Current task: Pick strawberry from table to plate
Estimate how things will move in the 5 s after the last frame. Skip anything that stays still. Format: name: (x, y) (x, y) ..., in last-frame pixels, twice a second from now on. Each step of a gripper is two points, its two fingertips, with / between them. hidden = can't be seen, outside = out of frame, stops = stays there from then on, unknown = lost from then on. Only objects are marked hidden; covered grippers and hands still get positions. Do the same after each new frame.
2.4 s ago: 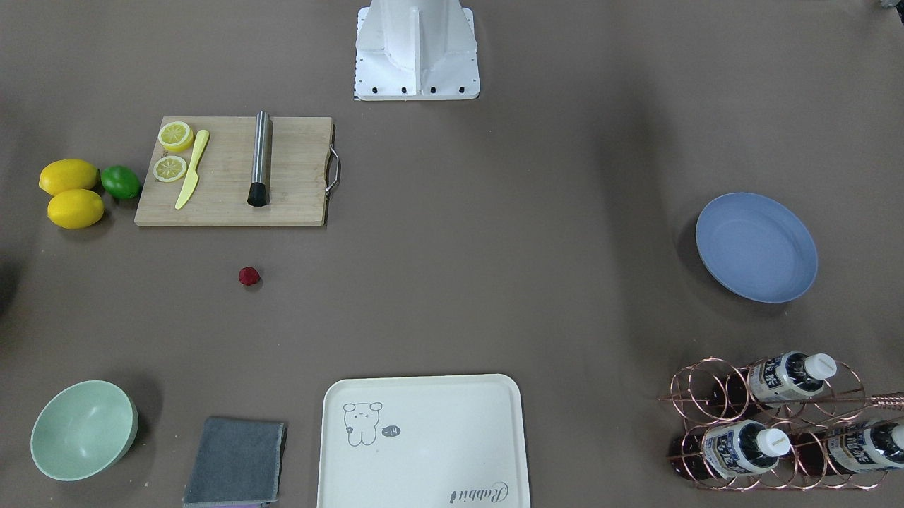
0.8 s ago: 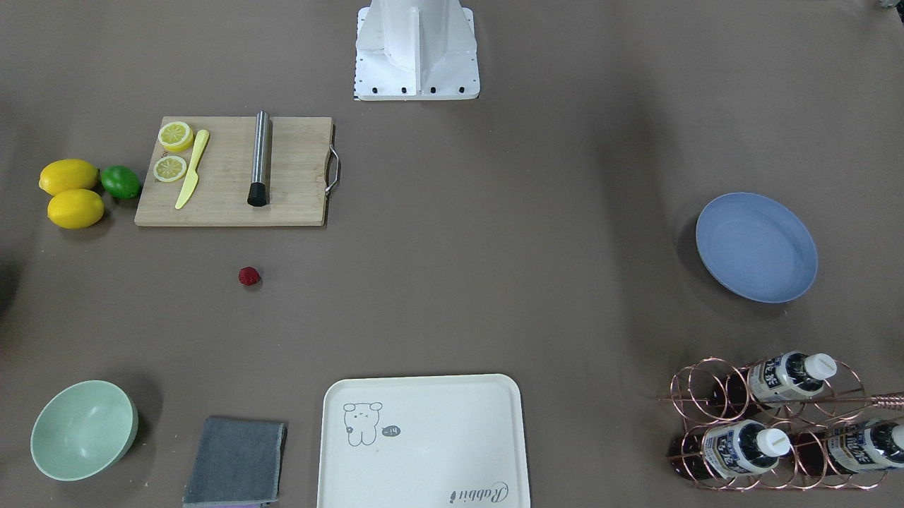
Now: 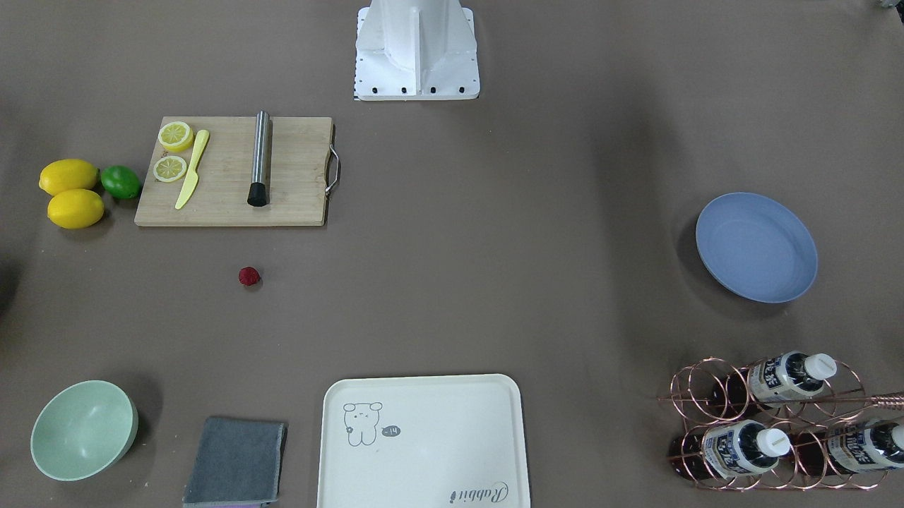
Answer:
blue plate: (757, 247) (757, 247) (757, 247) (757, 247) (757, 247) (757, 247) (757, 247) (757, 247) (757, 247) (757, 247) (720, 252)
robot's left gripper: outside outside outside outside/(901, 169) (878, 228)/(833, 216) (846, 256)/(801, 246) (840, 263)/(796, 254) (837, 262)/(793, 253) (830, 259)/(788, 250) (814, 255)/(783, 248) (783, 242)/(778, 240)

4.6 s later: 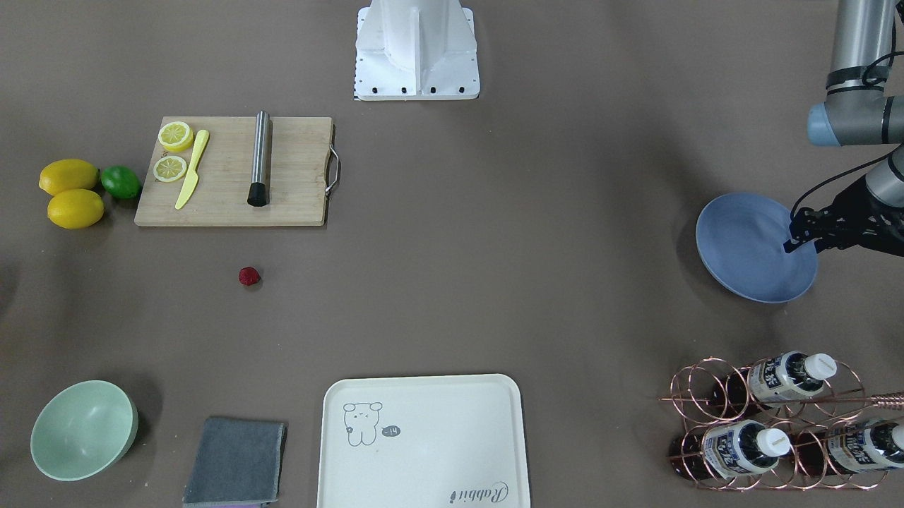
blue plate: (757, 247) (712, 254) (666, 260) (599, 261) (450, 239) (418, 231) stops
robot's left gripper: (805, 254)/(784, 249) (780, 239)/(775, 237) (753, 250)/(751, 249) (655, 265)/(653, 265) (502, 238)/(500, 237) (451, 219)/(449, 219) (469, 219)/(466, 219) (479, 213)/(470, 212) (504, 211)/(466, 207) stops
robot's right gripper: outside outside (2, 256)/outside (93, 267)/(33, 270) (179, 271)/(122, 273) (236, 269)/(183, 270) (261, 261)/(209, 262) (264, 275)/(215, 275) (271, 285)/(227, 284) (259, 288)/(244, 288) (253, 298)/(238, 298)

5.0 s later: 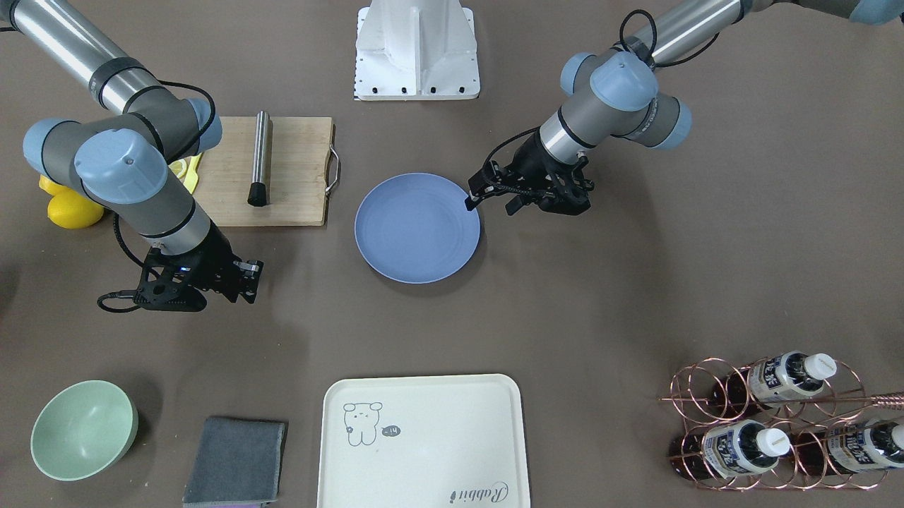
robot's left gripper: (506, 213)/(468, 208) (549, 238)/(510, 231) (674, 273)/(624, 253) (765, 282)/(709, 261) (787, 290)/(729, 272) (790, 295)/(732, 278) (803, 298)/(744, 282) (884, 286)/(822, 267) outside outside outside
robot's right gripper: (253, 299)/(238, 298) (278, 294)/(263, 293) (330, 271)/(316, 271) (402, 231)/(389, 231) (424, 228)/(411, 227) (424, 233)/(408, 232) (429, 238)/(381, 233) (299, 246)/(241, 242) (72, 253)/(2, 256) outside outside

